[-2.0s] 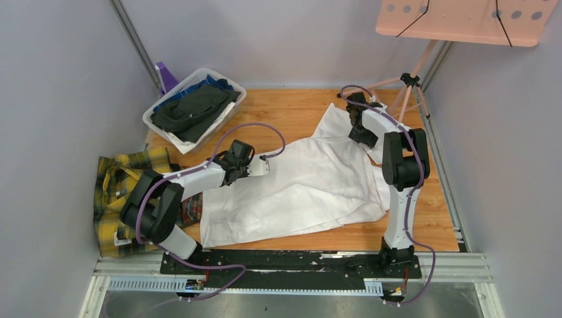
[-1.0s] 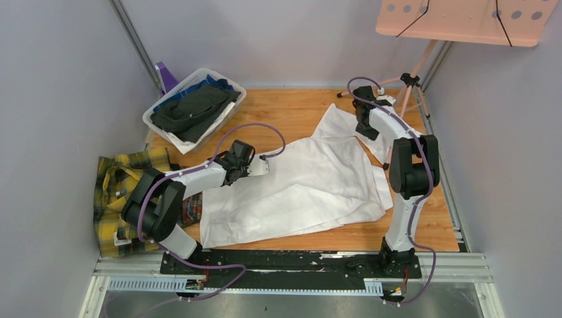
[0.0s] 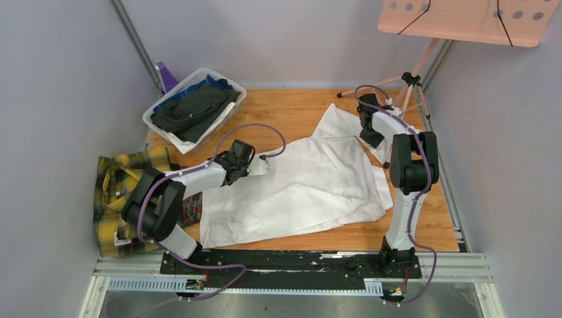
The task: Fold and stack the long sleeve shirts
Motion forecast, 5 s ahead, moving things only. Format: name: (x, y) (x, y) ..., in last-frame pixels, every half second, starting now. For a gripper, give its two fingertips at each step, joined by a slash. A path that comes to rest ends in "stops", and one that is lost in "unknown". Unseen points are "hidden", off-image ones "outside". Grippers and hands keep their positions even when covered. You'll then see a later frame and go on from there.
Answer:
white long sleeve shirt: (302, 183) (302, 183) (302, 183) (302, 183) (302, 183) (301, 183) (299, 185) (301, 189) (302, 191) (302, 196) (297, 199)
robot's left gripper: (226, 164)/(226, 164) (227, 166)/(227, 166) (227, 165)/(227, 165) (227, 165)/(227, 165) (226, 166)/(226, 166) (225, 159)/(225, 159) (222, 154)/(222, 154) (213, 168)/(213, 170) (210, 172)/(210, 176) (210, 187)/(211, 194) (206, 173)/(209, 191)
robot's right gripper: (372, 143)/(377, 147) (366, 145)/(367, 145) (362, 140)/(363, 141) (356, 140)/(370, 148) (361, 141)/(363, 142) (367, 119)/(368, 119) (403, 103)/(404, 104) (417, 127)/(418, 128) (429, 131)/(430, 132) (406, 167)/(408, 169) (372, 155)/(384, 164)

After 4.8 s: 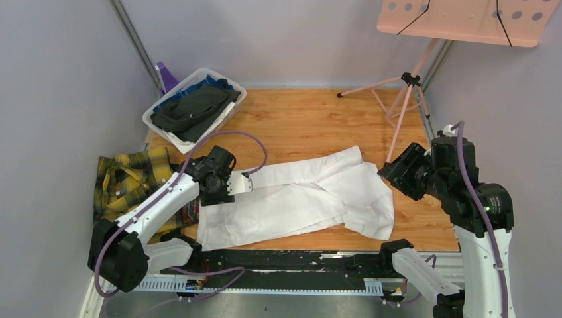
white long sleeve shirt: (297, 199) (297, 199) (299, 198) (305, 196) stops
robot's left gripper: (207, 184)/(209, 201) (201, 164)/(206, 180) (200, 182)/(203, 188) (201, 148)/(209, 163) (219, 179)/(224, 200) (220, 175)/(224, 192) (222, 182)/(222, 183) (221, 171)/(223, 180) (213, 160)/(222, 183) (206, 157)/(218, 180) (205, 161)/(217, 184)
robot's right gripper: (380, 172)/(392, 181) (347, 147)/(364, 156) (356, 154)/(357, 155) (362, 147)/(373, 154) (365, 143)/(383, 155) (362, 176)/(379, 187) (351, 187)/(368, 198) (351, 212)/(357, 216) (351, 204)/(366, 214) (367, 215)/(374, 222) (368, 196)/(378, 209)

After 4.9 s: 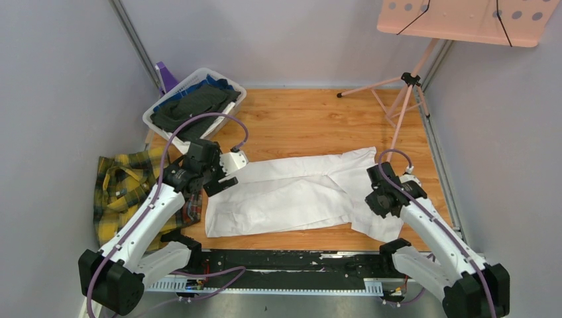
robot's left gripper: (205, 160)/(217, 183) (202, 165)/(214, 188) (197, 168)/(210, 192) (180, 169)/(197, 196) (208, 168)/(210, 193) (267, 176)/(259, 186) (285, 174)/(272, 182) (287, 191)/(270, 198) (292, 189)/(275, 194) (287, 189)/(287, 189) (291, 188)/(272, 194)
robot's right gripper: (371, 205)/(372, 207) (375, 202)/(386, 217) (378, 183)/(379, 184) (347, 161)/(347, 162) (305, 157)/(306, 158) (290, 153)/(291, 154) (283, 166)/(283, 167) (278, 170)/(279, 170) stops

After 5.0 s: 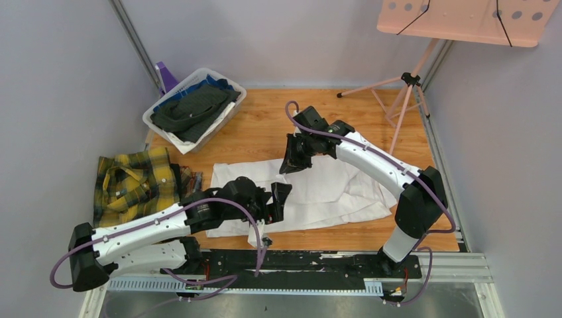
robot's left gripper: (290, 187)/(272, 194) (275, 152)/(287, 179) (282, 153)/(300, 176) (269, 150)/(285, 166) (288, 169)/(288, 169) (303, 173)/(303, 173) (317, 202)/(317, 202) (287, 220)/(287, 220) (269, 202)/(269, 202) (264, 126)/(264, 126) (273, 122)/(273, 122)
robot's right gripper: (282, 171)/(282, 171) (290, 163)/(291, 164) (289, 160)/(289, 161) (291, 158)/(292, 158) (291, 160)/(292, 160) (330, 140)/(340, 148) (338, 143)/(341, 145) (357, 168)/(358, 169) (363, 163)/(364, 163) (373, 139)/(386, 150) (381, 155)/(391, 166)

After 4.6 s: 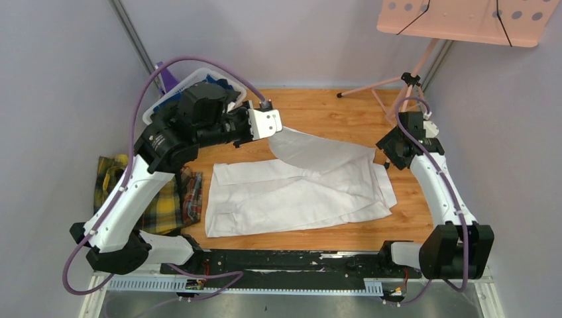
robot's left gripper: (268, 123)/(268, 123) (279, 125)/(279, 125) (314, 149)/(314, 149) (269, 133)/(269, 133) (243, 164)/(243, 164) (239, 182)/(239, 183) (224, 163)/(228, 170) (225, 172)/(231, 181) (227, 178)/(232, 186) (228, 179)/(232, 184) (229, 177)/(229, 177)
robot's right gripper: (380, 148)/(392, 160) (387, 129)/(395, 139) (340, 145)/(341, 145) (350, 166)/(351, 166) (354, 155)/(355, 156) (352, 147)/(355, 149) (345, 138)/(352, 141) (317, 170)/(324, 171) (320, 177)/(325, 178) stops

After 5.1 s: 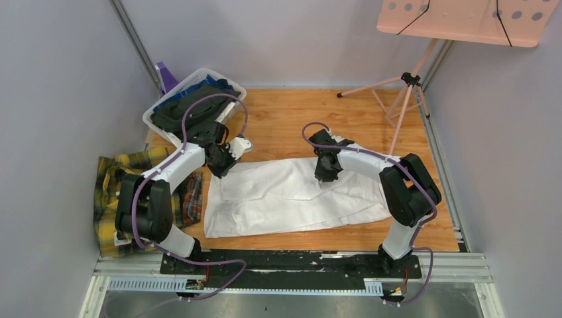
white long sleeve shirt: (297, 194) (297, 195) (297, 194) (303, 189) (314, 187) (315, 187) (315, 187) stops
robot's left gripper: (225, 175)/(225, 175) (205, 148)/(221, 165) (200, 160)/(221, 174) (205, 158)/(226, 170) (228, 162)/(245, 170) (236, 172)/(253, 176) (250, 168)/(260, 170) (250, 172)/(252, 172) (247, 173)/(251, 175) (244, 174)/(250, 176) (241, 175)/(247, 177)
robot's right gripper: (320, 179)/(324, 180) (317, 178)/(326, 181) (262, 189)/(272, 188) (283, 178)/(290, 181) (296, 180)/(304, 183) (296, 177)/(304, 181) (293, 178)/(302, 182) (263, 184)/(270, 185) (245, 194)/(252, 193) (243, 196)/(255, 193) (240, 199)/(249, 194)

